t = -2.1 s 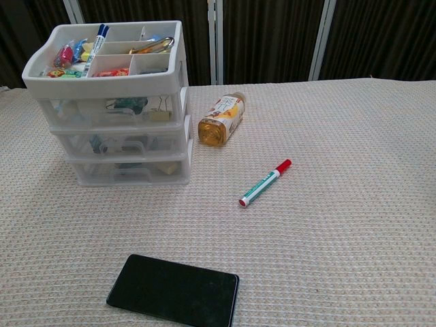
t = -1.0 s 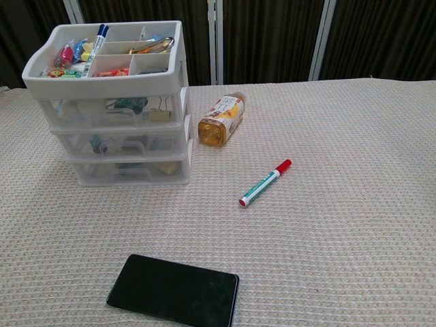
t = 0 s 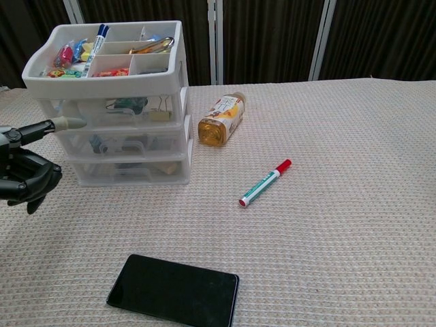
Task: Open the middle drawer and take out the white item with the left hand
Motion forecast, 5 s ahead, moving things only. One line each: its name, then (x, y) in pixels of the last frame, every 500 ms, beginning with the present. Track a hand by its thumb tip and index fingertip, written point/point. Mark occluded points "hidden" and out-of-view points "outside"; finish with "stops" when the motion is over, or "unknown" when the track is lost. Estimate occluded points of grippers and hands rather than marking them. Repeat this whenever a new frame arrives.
clear plastic drawer: (114, 106) (114, 106) (114, 106) (115, 106) (120, 106) (118, 110) (114, 117) (112, 121) stops
white plush item with black loop: (93, 107) (93, 107) (93, 107) (93, 107) (97, 109) (95, 113) (91, 120) (89, 123) stops
white ping-pong ball: (69, 108) (69, 108) (69, 108) (69, 108) (71, 115) (69, 118) (64, 125) (59, 133) (62, 133) (64, 133) (67, 133)
left robot hand: (30, 213)/(86, 123) (63, 207)/(108, 126) (82, 200)/(126, 119) (95, 202)/(136, 122) (106, 197)/(141, 117) (103, 207)/(142, 122) (90, 219)/(135, 129) (58, 225)/(110, 132) (15, 211)/(67, 117) (0, 170)/(28, 87) (0, 170)/(45, 114)

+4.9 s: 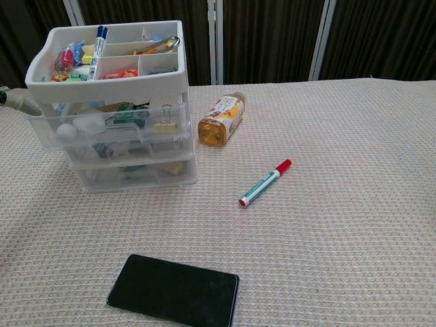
clear plastic drawer: (112, 121) (112, 121) (110, 130) (107, 142) (105, 149) (104, 151) stops
white plush item with black loop: (89, 123) (89, 123) (87, 131) (82, 143) (81, 150) (82, 153) stops
white ping-pong ball: (67, 134) (66, 133) (59, 144) (53, 158) (50, 166) (51, 172) (55, 174) stops
left robot hand: (0, 170)/(42, 113) (0, 169)/(61, 116) (0, 166)/(61, 136) (0, 173)/(54, 152) (0, 178)/(52, 157) (0, 177)/(52, 154) (3, 165)/(44, 123) (0, 116)/(26, 68) (30, 126)/(46, 88) (46, 143)/(69, 109) (53, 156)/(81, 126)

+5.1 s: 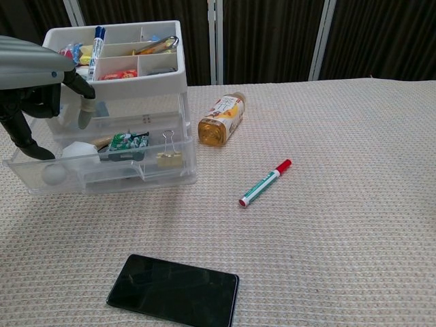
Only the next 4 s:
white plush item with black loop: (80, 155) (83, 156) (85, 151) (75, 125) (55, 82) hidden hidden (9, 226) (19, 223)
left robot hand: (54, 158)/(82, 128) (63, 161)/(85, 137) (70, 153)/(89, 140) (64, 115)/(82, 117) (37, 72)/(61, 75) outside outside outside outside

